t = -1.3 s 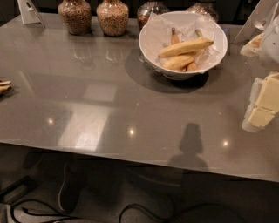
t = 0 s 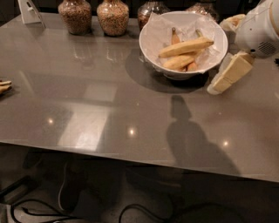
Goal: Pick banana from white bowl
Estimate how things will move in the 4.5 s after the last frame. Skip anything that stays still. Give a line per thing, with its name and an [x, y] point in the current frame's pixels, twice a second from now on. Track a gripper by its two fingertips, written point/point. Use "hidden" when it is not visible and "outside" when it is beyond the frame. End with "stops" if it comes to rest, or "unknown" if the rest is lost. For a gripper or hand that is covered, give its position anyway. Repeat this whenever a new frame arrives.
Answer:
robot gripper: [211, 91]/[221, 25] [198, 72]/[208, 10] [192, 66]/[202, 6] [191, 64]/[199, 10] [189, 60]/[196, 19] [188, 55]/[192, 28] [188, 53]/[191, 33] [189, 53]/[191, 36] [189, 52]/[191, 38] [188, 52]/[191, 39]

